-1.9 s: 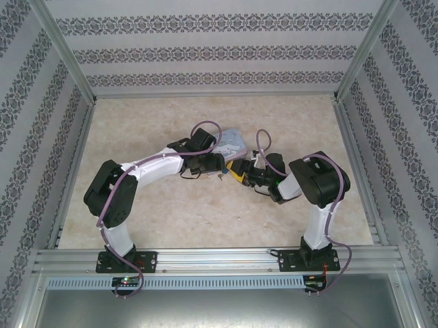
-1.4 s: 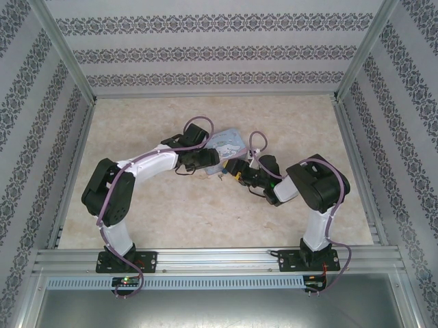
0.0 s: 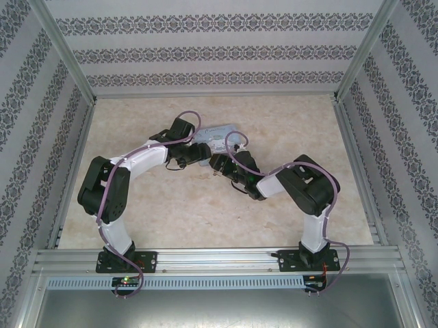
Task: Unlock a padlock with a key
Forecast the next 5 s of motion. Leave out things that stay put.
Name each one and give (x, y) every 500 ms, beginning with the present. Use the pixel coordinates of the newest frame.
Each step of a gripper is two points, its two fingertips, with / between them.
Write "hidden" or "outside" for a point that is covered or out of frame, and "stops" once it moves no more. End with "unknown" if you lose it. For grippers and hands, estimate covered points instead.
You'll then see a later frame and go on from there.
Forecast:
small silver key: (216, 173) (209, 169) (207, 166) (207, 165) (209, 167) (210, 170) (211, 170) (212, 170) (213, 170) (215, 169) (216, 166)
robot's left gripper: (196, 160)/(210, 155) (195, 162)/(210, 157) (195, 163)/(209, 158) (195, 164)/(209, 159) (193, 171)/(206, 166) (200, 170)/(210, 167) (205, 172)/(213, 169) (208, 172)/(214, 169) (212, 169)/(215, 167) (215, 167)/(215, 167) (218, 165)/(218, 165)
robot's right gripper: (211, 158)/(221, 163) (210, 158)/(216, 162) (211, 160)/(214, 163) (212, 161)/(212, 162) (214, 161)/(214, 161) (217, 164)/(217, 164) stops

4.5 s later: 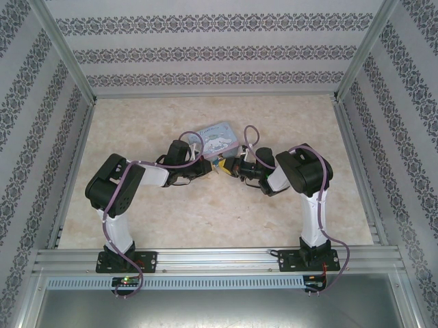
light blue cartoon tin box: (215, 143) (215, 141) (214, 141) (214, 141) (214, 142) (216, 143) (218, 144) (219, 146) (221, 147) (224, 147) (226, 146)
small blue padlock: (217, 161) (219, 160) (219, 159) (219, 160) (219, 161) (220, 162) (221, 164) (221, 165) (223, 167) (227, 167) (230, 167)
small silver key: (216, 169) (216, 166) (216, 165) (218, 167) (218, 168) (219, 170) (219, 172) (221, 173) (223, 174) (226, 175) (228, 175)
robot's left gripper: (215, 167)/(215, 167) (218, 166)/(218, 165) (218, 167)/(218, 167) (219, 168)/(219, 168) (219, 168)/(219, 168) (212, 169)/(220, 170) (199, 142)/(214, 140) (193, 150)/(210, 151) (194, 150)/(210, 151) (199, 151)/(213, 151) (201, 151)/(214, 152)
robot's right gripper: (219, 164)/(219, 164) (218, 165)/(219, 168) (219, 161)/(220, 165) (219, 160)/(219, 160) (220, 161)/(220, 161) (220, 163)/(220, 163) (224, 163)/(224, 163) (224, 165)/(224, 165) (225, 166)/(225, 166) (230, 167)/(230, 167) (231, 167)/(231, 168)

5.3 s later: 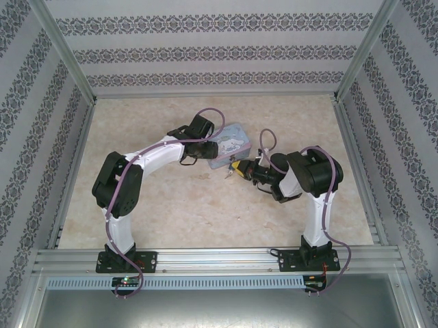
light blue cartoon tin box: (227, 146) (230, 143) (233, 140) stops
small blue padlock: (231, 166) (237, 161) (242, 155) (244, 156) (246, 158) (246, 157) (246, 156) (247, 155) (248, 153) stops
small silver key: (229, 174) (234, 168) (239, 162) (241, 162) (243, 163) (243, 162) (242, 162) (243, 161) (244, 159) stops
robot's left gripper: (203, 151)/(215, 152) (209, 152)/(219, 153) (216, 151)/(223, 151) (211, 151)/(224, 152) (210, 142)/(225, 144) (224, 141)/(239, 143) (225, 140)/(239, 144) (226, 140)/(238, 146) (228, 140)/(237, 146) stops
robot's right gripper: (235, 165)/(235, 165) (238, 161)/(238, 161) (246, 152)/(246, 152) (247, 153)/(247, 153) (250, 157)/(250, 157) (248, 155)/(248, 155) (248, 155)/(248, 155) (250, 154)/(250, 154) (249, 150)/(249, 150) stops

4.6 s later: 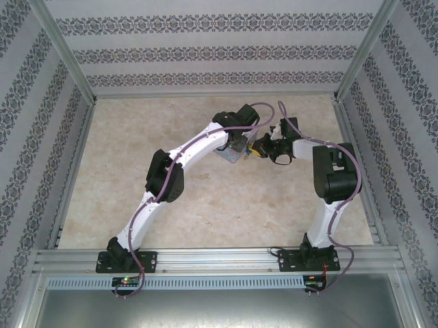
light blue cartoon tin box: (236, 138) (236, 138) (236, 137) (235, 137) (234, 142) (232, 149) stops
small blue padlock: (248, 151) (248, 152) (250, 150) (262, 135) (264, 152) (265, 166) (262, 164) stops
small silver key: (245, 157) (245, 157) (246, 156) (261, 139) (263, 156) (263, 172) stops
robot's left gripper: (229, 141)/(238, 146) (230, 141)/(238, 146) (231, 142)/(238, 146) (234, 139)/(241, 144) (231, 138)/(241, 144) (221, 145)/(237, 155) (185, 124)/(211, 132) (120, 150)/(147, 147) (125, 157)/(149, 156) (128, 154)/(152, 153) (129, 152)/(153, 152)
robot's right gripper: (252, 148)/(252, 148) (252, 149)/(252, 149) (252, 148)/(252, 148) (264, 131)/(264, 131) (267, 150)/(267, 151) (269, 159)/(275, 167) (283, 136)/(296, 152) (310, 140)/(332, 152) (288, 150)/(311, 153) (285, 148)/(308, 149) (284, 148)/(308, 149)

